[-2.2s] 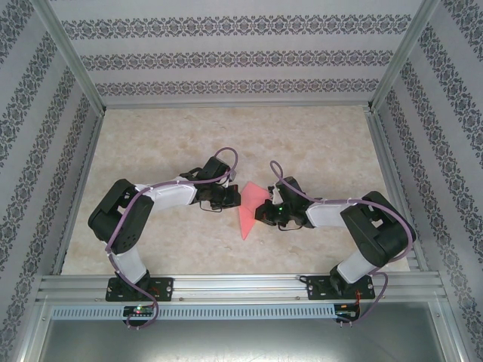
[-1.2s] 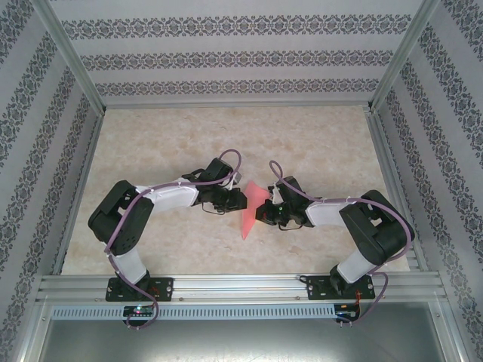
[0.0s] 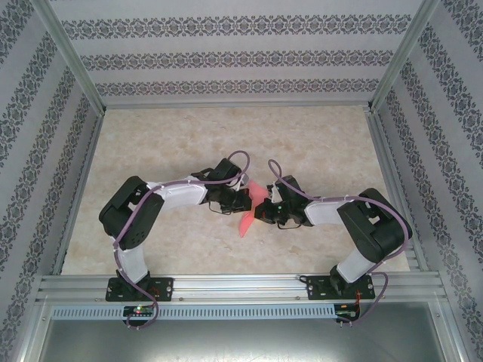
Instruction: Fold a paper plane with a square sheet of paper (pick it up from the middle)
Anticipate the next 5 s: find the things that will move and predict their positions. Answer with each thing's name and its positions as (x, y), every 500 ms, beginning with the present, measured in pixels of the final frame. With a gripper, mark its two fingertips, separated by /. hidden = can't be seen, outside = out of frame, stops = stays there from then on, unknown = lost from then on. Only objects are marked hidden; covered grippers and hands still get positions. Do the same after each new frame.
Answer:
red folded paper: (253, 203) (253, 202) (253, 200) (255, 198) (255, 196) (256, 194) stops
robot's left gripper: (251, 210)/(251, 210) (253, 210)/(254, 210) (254, 208)/(254, 207) (254, 205)/(254, 205) (254, 203)/(255, 203) (258, 201)/(258, 201) (257, 202)/(258, 201) (257, 202)/(258, 201) (258, 201)/(260, 200) (258, 201)/(262, 200) (258, 197)/(263, 196)
robot's right gripper: (255, 216)/(255, 216) (254, 215)/(254, 215) (255, 215)/(255, 215) (258, 212)/(258, 212) (257, 210)/(257, 210) (256, 209)/(256, 209) (257, 208)/(257, 208) (265, 189)/(267, 192) (260, 188)/(264, 192) (261, 190)/(263, 192) (263, 192)/(263, 192)

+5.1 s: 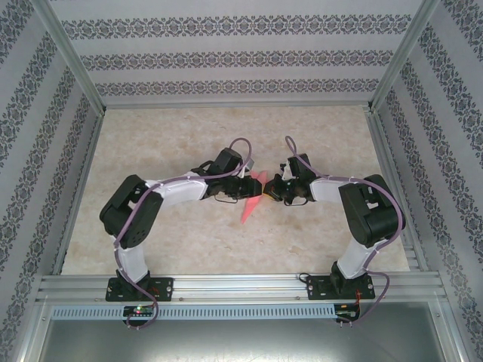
red folded paper: (254, 192) (255, 192) (255, 191) (256, 191) (255, 190) (255, 189) (253, 188) (248, 186) (245, 186) stops
robot's left gripper: (257, 194)/(262, 193) (243, 206)/(249, 206) (244, 212)/(247, 212) (243, 213)/(248, 214) (246, 217)/(252, 218) (247, 219)/(247, 219) (242, 217)/(243, 218) (236, 215)/(236, 215) (233, 212)/(233, 213) (234, 211)/(235, 211) (230, 202)/(232, 203)
robot's right gripper: (263, 193)/(263, 193) (264, 192)/(264, 192) (264, 191)/(264, 191) (264, 190)/(264, 190) (265, 190)/(265, 190) (264, 189)/(264, 189) (259, 185)/(259, 185) (255, 184)/(255, 184) stops

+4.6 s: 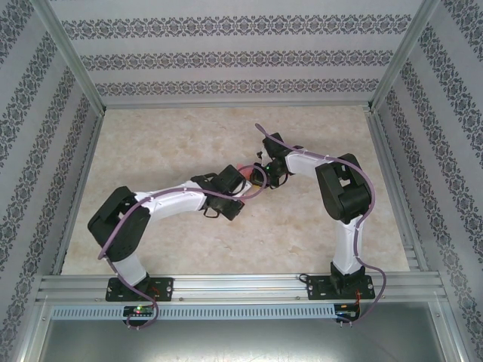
robot's left gripper: (235, 209)/(236, 210) (232, 203)/(234, 203) (238, 206)/(239, 206) (239, 207)/(240, 207) (239, 203)/(241, 203) (240, 202)/(241, 202) (240, 203)/(241, 203) (239, 202)/(241, 202) (238, 187)/(240, 187) (242, 180)/(243, 180) (243, 182)/(244, 182)
robot's right gripper: (252, 185)/(252, 185) (252, 185)/(252, 185) (252, 184)/(252, 184) (251, 184)/(252, 184) (247, 186)/(251, 188) (250, 180)/(255, 184) (246, 193)/(252, 197) (245, 195)/(245, 195) stops

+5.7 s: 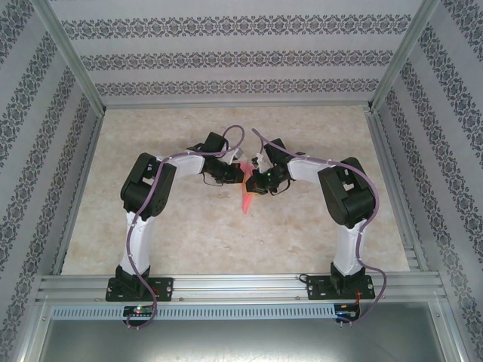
robot's left gripper: (243, 181)/(244, 181) (244, 182)/(244, 182) (244, 182)/(244, 182) (245, 182)/(245, 182) (245, 182)/(245, 182) (245, 182)/(245, 182) (245, 182)/(245, 182) (245, 182)/(245, 182) (245, 182)/(246, 182) (238, 170)/(242, 169) (235, 180)/(238, 179)
robot's right gripper: (247, 192)/(247, 192) (248, 191)/(248, 191) (249, 192)/(249, 192) (252, 192)/(252, 192) (253, 192)/(253, 192) (253, 192)/(253, 192) (255, 192)/(255, 192) (254, 193)/(254, 193) (253, 194)/(253, 194) (250, 196)/(250, 196) (240, 200)/(241, 200)

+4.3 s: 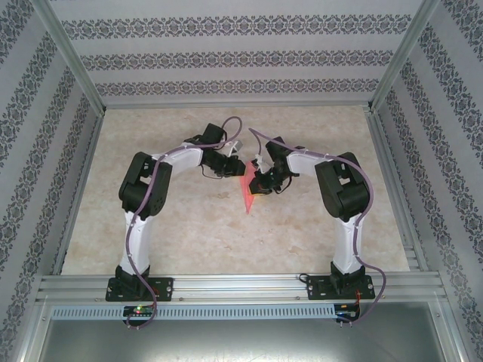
red folded paper: (248, 184) (245, 187) (243, 188) stops
robot's left gripper: (242, 175)/(245, 175) (234, 176)/(238, 175) (238, 179)/(238, 179) (242, 178)/(243, 178) (244, 177)/(244, 176) (236, 170)/(240, 170) (235, 205)/(236, 205) (236, 211)/(236, 211) (237, 213)/(237, 213) (238, 216)/(239, 216) (236, 218)/(236, 218)
robot's right gripper: (251, 195)/(251, 195) (245, 198)/(245, 198) (238, 199)/(238, 199) stops

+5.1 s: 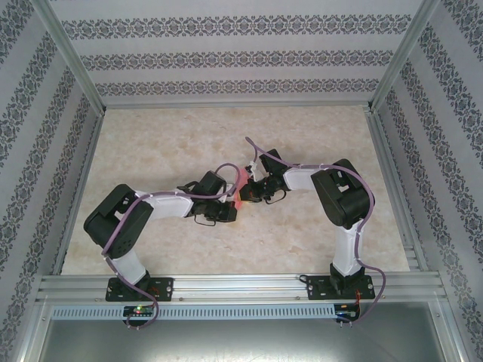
robot's left gripper: (235, 218)/(236, 218) (234, 216)/(234, 216) (235, 217)/(235, 217) (233, 217)/(234, 217) (232, 216)/(232, 216) (230, 218)/(231, 218) (232, 209)/(233, 209) stops
robot's right gripper: (240, 200)/(240, 200) (240, 200)/(240, 200) (240, 200)/(240, 200) (241, 200)/(241, 200) (244, 195)/(246, 196) (244, 190)/(244, 190) (246, 192)/(246, 192) (246, 193)/(246, 193) (244, 191)/(246, 191) (244, 186)/(244, 186) (243, 185)/(243, 185)

